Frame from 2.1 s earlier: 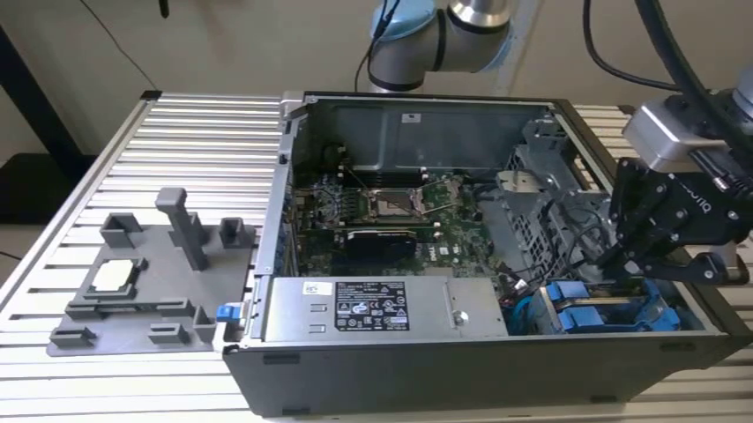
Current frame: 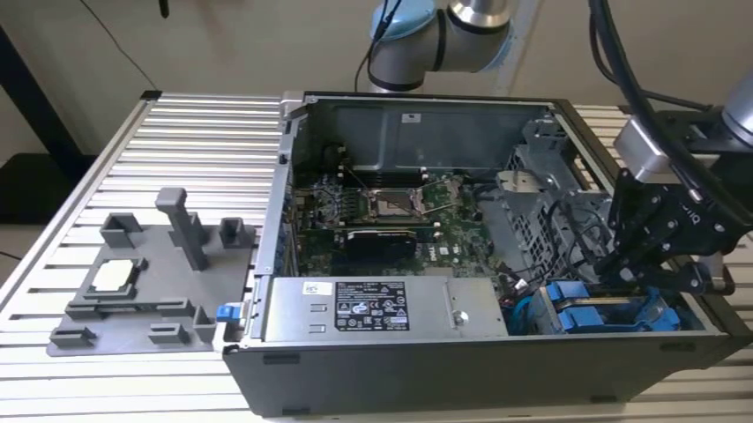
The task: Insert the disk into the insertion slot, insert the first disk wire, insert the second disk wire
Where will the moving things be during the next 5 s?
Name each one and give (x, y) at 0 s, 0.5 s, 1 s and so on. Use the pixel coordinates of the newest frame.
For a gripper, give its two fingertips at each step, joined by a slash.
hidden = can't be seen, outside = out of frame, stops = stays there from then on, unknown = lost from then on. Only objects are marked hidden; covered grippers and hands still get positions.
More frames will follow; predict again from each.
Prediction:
gripper: (607, 276)/(610, 281) (607, 277)/(609, 282) (607, 277)/(610, 283) (606, 278)/(609, 284) (605, 279)/(608, 285) (605, 280)/(608, 285) (605, 280)/(608, 285) (603, 276)/(610, 289) (606, 273)/(612, 286) (611, 266)/(618, 279) (615, 262)/(622, 275)

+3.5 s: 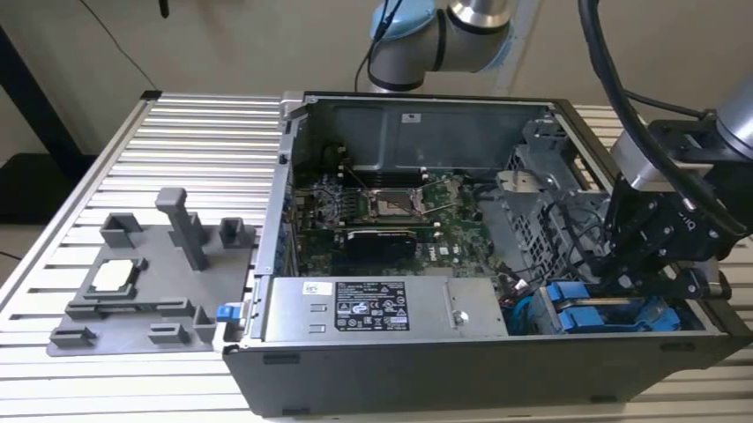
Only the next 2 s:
gripper: (603, 276)/(610, 289) (606, 273)/(612, 286) (611, 266)/(618, 279) (615, 262)/(622, 275) (616, 261)/(623, 274)

